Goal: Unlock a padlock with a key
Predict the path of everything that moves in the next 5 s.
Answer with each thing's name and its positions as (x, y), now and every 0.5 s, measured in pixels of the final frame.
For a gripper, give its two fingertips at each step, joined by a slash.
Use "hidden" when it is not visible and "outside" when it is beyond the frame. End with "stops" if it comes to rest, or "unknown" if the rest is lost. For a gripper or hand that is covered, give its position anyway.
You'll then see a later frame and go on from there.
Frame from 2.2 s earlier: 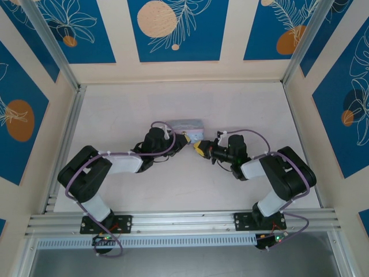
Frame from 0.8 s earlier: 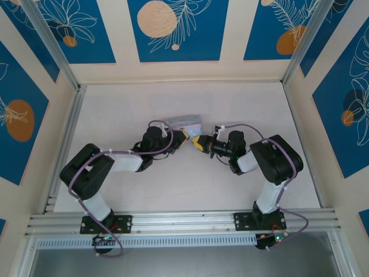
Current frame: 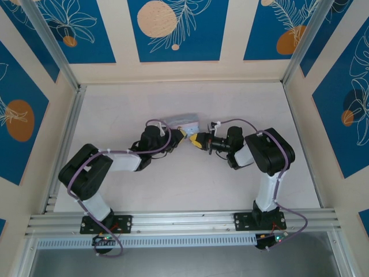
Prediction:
robot's right gripper: (192, 135)/(192, 135) (193, 134)/(193, 135) (191, 135)/(191, 135) (191, 133)/(191, 133) (188, 130)/(188, 130) (192, 135)/(192, 135) (198, 141)/(198, 141) (199, 137)/(199, 137) (202, 135)/(202, 136) (200, 131)/(200, 131) (201, 132)/(201, 132)

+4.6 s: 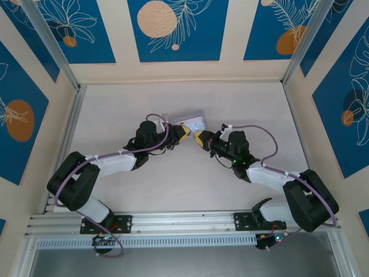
light blue and pink tin box: (186, 125) (186, 125) (186, 125) (185, 125) (183, 124) (180, 123) (178, 123) (176, 122) (177, 124) (177, 128) (178, 131)
small blue padlock: (188, 132) (188, 132) (188, 132) (187, 132) (186, 131) (184, 130) (182, 129) (180, 128) (181, 131) (182, 134) (183, 138)
small silver key on ring: (194, 136) (195, 136) (194, 136) (193, 135) (191, 134) (189, 132) (187, 131) (185, 130) (186, 133) (187, 138) (189, 142)
robot's left gripper: (188, 129)/(188, 128) (188, 129)/(188, 128) (188, 129)/(188, 128) (188, 128)/(188, 128) (186, 127)/(186, 127) (183, 127)/(184, 126) (181, 124)/(181, 123) (180, 125)/(180, 125) (178, 124)/(178, 123) (180, 129)/(180, 128) (183, 135)/(183, 134)
robot's right gripper: (200, 131)/(200, 131) (202, 133)/(202, 133) (201, 134)/(201, 134) (199, 131)/(199, 132) (197, 130)/(197, 130) (194, 129)/(194, 130) (191, 125)/(191, 125) (189, 125)/(189, 125) (184, 122)/(184, 122) (187, 126)/(187, 132) (193, 129)/(194, 137)

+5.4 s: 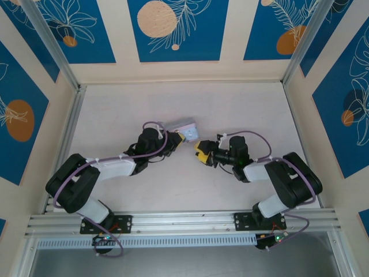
light blue and pink tin box: (179, 131) (179, 132) (180, 134) (182, 136) (182, 136) (183, 136) (184, 136) (184, 136) (185, 136) (180, 130) (180, 131)
small blue padlock: (183, 138) (183, 140) (184, 142) (185, 143) (186, 143) (187, 143) (187, 149) (187, 156) (187, 157) (187, 151) (187, 150)
small silver key on ring: (188, 143) (188, 145) (188, 147) (189, 149) (189, 149) (190, 148) (189, 154) (189, 161) (189, 162) (187, 156) (187, 156)
robot's left gripper: (183, 136)/(183, 135) (182, 137)/(183, 136) (184, 139)/(184, 139) (185, 140)/(186, 139) (185, 140)/(186, 139) (186, 139)/(186, 139) (185, 144)/(185, 143) (184, 154)/(185, 153) (179, 157)/(186, 153) (169, 148)/(182, 141) (156, 135)/(171, 127)
robot's right gripper: (197, 143)/(199, 150) (195, 135)/(204, 137) (195, 150)/(203, 148) (192, 148)/(200, 144) (191, 146)/(197, 143) (194, 145)/(195, 144) (196, 141)/(204, 140) (193, 151)/(200, 154) (191, 148)/(199, 151) (192, 135)/(201, 139) (190, 147)/(198, 149)

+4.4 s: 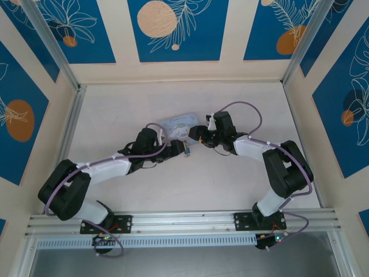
light blue and pink tin box: (180, 130) (180, 131) (180, 131) (181, 131) (182, 132) (182, 130) (183, 128) (185, 127) (187, 127) (191, 129) (191, 129)
small blue padlock: (187, 151) (187, 150) (187, 150) (187, 150) (187, 151) (186, 150) (190, 145) (193, 139) (197, 139) (199, 142) (198, 144)
small silver key on ring: (187, 156) (187, 156) (186, 156) (186, 156) (187, 156) (186, 156) (188, 150) (190, 144) (193, 143) (195, 147) (193, 149)
robot's left gripper: (172, 151)/(184, 145) (157, 136)/(172, 128) (155, 139)/(170, 130) (155, 136)/(171, 128) (153, 140)/(169, 132) (153, 139)/(169, 132) (156, 139)/(171, 132) (159, 139)/(174, 131) (162, 140)/(177, 133) stops
robot's right gripper: (192, 132)/(200, 137) (191, 145)/(200, 148) (186, 148)/(194, 149) (186, 149)/(193, 149) (192, 148)/(192, 149) (190, 146)/(191, 146) (188, 142)/(189, 142) (196, 134)/(197, 135) (203, 138)/(204, 139) (205, 143)/(208, 146) (209, 145)/(214, 150)

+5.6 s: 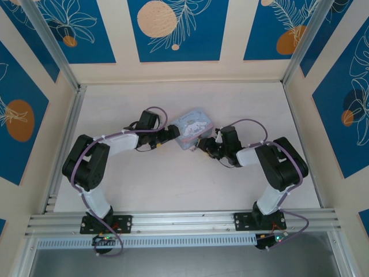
small blue padlock: (198, 144) (198, 144) (198, 144) (203, 143) (208, 141) (217, 144) (227, 152) (234, 157) stops
small silver key on ring: (193, 149) (193, 149) (193, 149) (198, 147) (203, 144) (212, 148) (222, 156) (227, 160) stops
robot's left gripper: (162, 140)/(177, 133) (162, 140)/(177, 133) (162, 140)/(177, 133) (162, 140)/(177, 133) (162, 140)/(177, 133) (160, 140)/(176, 134) (151, 131)/(168, 124) (122, 127)/(142, 122) (95, 128)/(118, 124) (99, 135)/(120, 133) (108, 132)/(128, 132)
robot's right gripper: (201, 143)/(205, 147) (201, 143)/(204, 146) (200, 143)/(202, 144) (203, 141)/(204, 142) (213, 137)/(213, 138) (224, 147)/(224, 148) (236, 150)/(242, 160) (248, 125)/(260, 141) (252, 123)/(270, 134) (246, 131)/(265, 136) (241, 129)/(260, 132)

